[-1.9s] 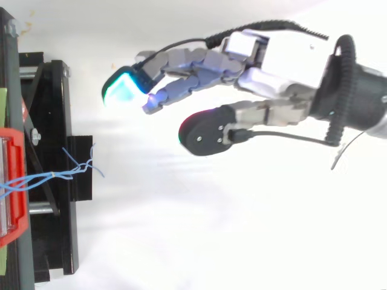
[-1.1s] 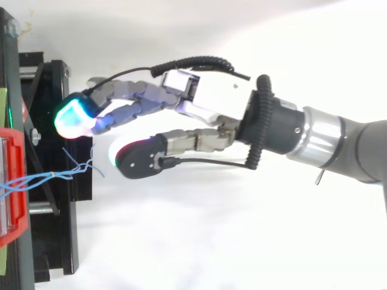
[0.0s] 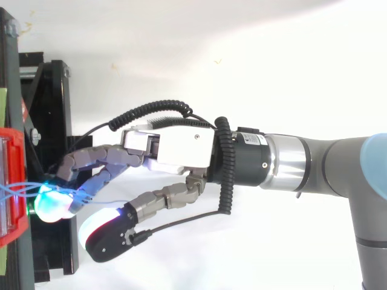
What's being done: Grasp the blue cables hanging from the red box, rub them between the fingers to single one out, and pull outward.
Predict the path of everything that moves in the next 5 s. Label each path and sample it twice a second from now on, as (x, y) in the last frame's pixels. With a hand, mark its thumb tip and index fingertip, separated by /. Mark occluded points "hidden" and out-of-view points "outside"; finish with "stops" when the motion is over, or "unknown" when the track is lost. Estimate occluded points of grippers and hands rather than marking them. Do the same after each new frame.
blue cable bundle: (53, 190) (53, 190) (56, 187) (60, 189) (63, 191) (66, 196) (69, 200) (70, 202) (71, 203) stops
five-fingered robot hand: (83, 241)/(47, 219) (81, 227)/(47, 221) (84, 214)/(63, 206) (82, 219)/(67, 209) (80, 225)/(71, 213) (82, 232)/(73, 219) (86, 236)/(78, 224) (88, 235)/(83, 227) (90, 233)/(87, 228) (91, 231)/(91, 229) (99, 239)/(97, 228)

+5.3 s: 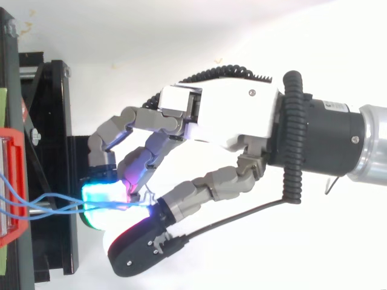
blue cable bundle: (74, 206) (77, 194) (75, 181) (75, 171) (76, 170) (77, 171) (77, 170) (76, 166) (75, 163) (77, 168) (82, 173)
five-fingered robot hand: (107, 248)/(101, 227) (107, 214)/(113, 213) (117, 210)/(114, 199) (115, 190)/(114, 188) (106, 177)/(113, 180) (118, 190)/(120, 177) (116, 176)/(122, 173) (111, 158)/(123, 169) (112, 158)/(124, 169) (117, 165)/(128, 176) (131, 183)/(139, 190)

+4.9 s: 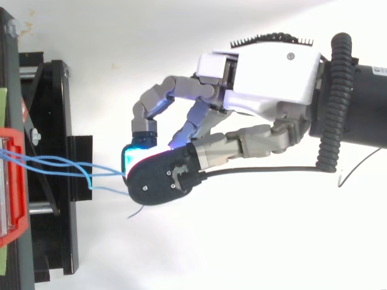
blue cable bundle: (82, 172) (83, 175) (83, 183) (85, 185) (84, 189) (83, 191) (81, 181) (84, 177) stops
five-fingered robot hand: (127, 178)/(137, 187) (146, 204)/(145, 199) (152, 214)/(144, 205) (154, 218)/(144, 207) (150, 215)/(143, 207) (147, 213)/(140, 206) (129, 186)/(141, 194) (141, 197)/(142, 194) (148, 200)/(142, 190) (131, 163)/(141, 178) (137, 182)/(144, 190)

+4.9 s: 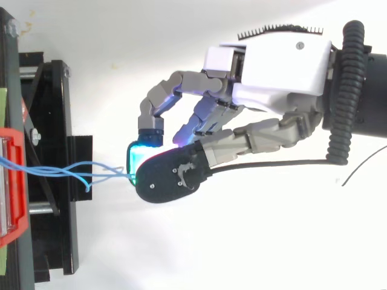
blue cable bundle: (86, 173) (87, 183) (86, 190) (88, 191) (87, 190) (93, 181) (94, 178) (95, 175) (96, 173) (99, 169) (100, 170)
five-fingered robot hand: (135, 176)/(143, 185) (144, 205)/(149, 210) (148, 222)/(147, 224) (154, 235)/(143, 231) (150, 222)/(145, 224) (153, 210)/(152, 217) (156, 206)/(150, 213) (158, 200)/(150, 205) (159, 193)/(151, 196) (156, 181)/(152, 189) (151, 173)/(154, 188)

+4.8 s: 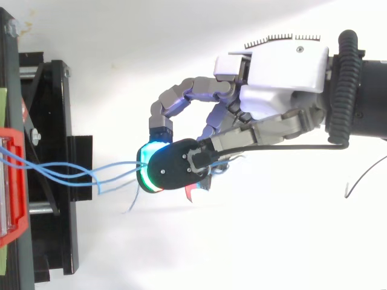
blue cable bundle: (99, 173) (102, 165) (101, 164) (100, 164) (102, 154) (107, 152) (106, 148) (105, 145) (102, 144) (99, 142) (100, 144)
five-fingered robot hand: (149, 169)/(152, 188) (154, 179)/(156, 189) (158, 181)/(156, 188) (158, 183)/(155, 185) (170, 174)/(162, 167) (173, 164)/(163, 158) (178, 157)/(165, 151) (179, 147)/(166, 145) (168, 131)/(165, 146) (165, 136)/(167, 151) (168, 158)/(173, 162)

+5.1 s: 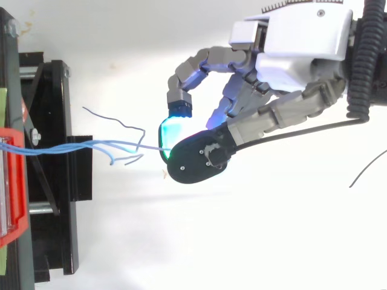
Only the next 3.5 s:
blue cable bundle: (100, 144) (102, 156) (100, 162) (92, 172) stops
five-fingered robot hand: (169, 161)/(174, 163) (176, 170)/(183, 171) (173, 175)/(176, 176) (161, 188)/(158, 189) (160, 189)/(157, 189) stops

